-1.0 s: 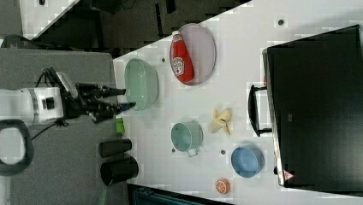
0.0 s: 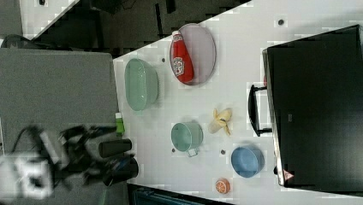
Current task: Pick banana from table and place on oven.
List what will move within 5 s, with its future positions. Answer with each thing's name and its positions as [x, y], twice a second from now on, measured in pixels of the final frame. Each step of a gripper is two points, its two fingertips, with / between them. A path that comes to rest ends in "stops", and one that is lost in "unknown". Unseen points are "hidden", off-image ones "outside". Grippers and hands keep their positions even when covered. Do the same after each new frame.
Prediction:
peeled plush banana: [221, 121] [221, 121] [221, 121] [221, 121] [211, 118] [199, 115] [197, 112] [210, 109] [224, 106] [253, 113] [284, 121]
black two-finger gripper: [117, 129]/[134, 156] [182, 110]/[195, 131] [198, 112]/[211, 131] [214, 114]/[226, 131] [209, 113]/[220, 126] [198, 111]/[208, 121] [196, 108]/[207, 117] [209, 105]/[220, 115] [222, 102]/[234, 114] [251, 109]/[263, 122] [283, 118]/[295, 131]

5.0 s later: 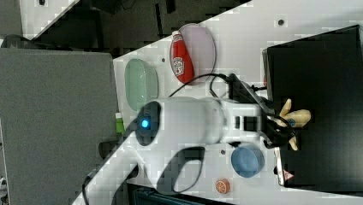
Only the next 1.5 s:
peeled plush banana: [287, 122] [285, 119] [284, 117] [282, 114]
black two-finger gripper: [285, 118]/[297, 132] [215, 116]/[228, 129] [144, 113]/[158, 127] [82, 110]/[97, 125]

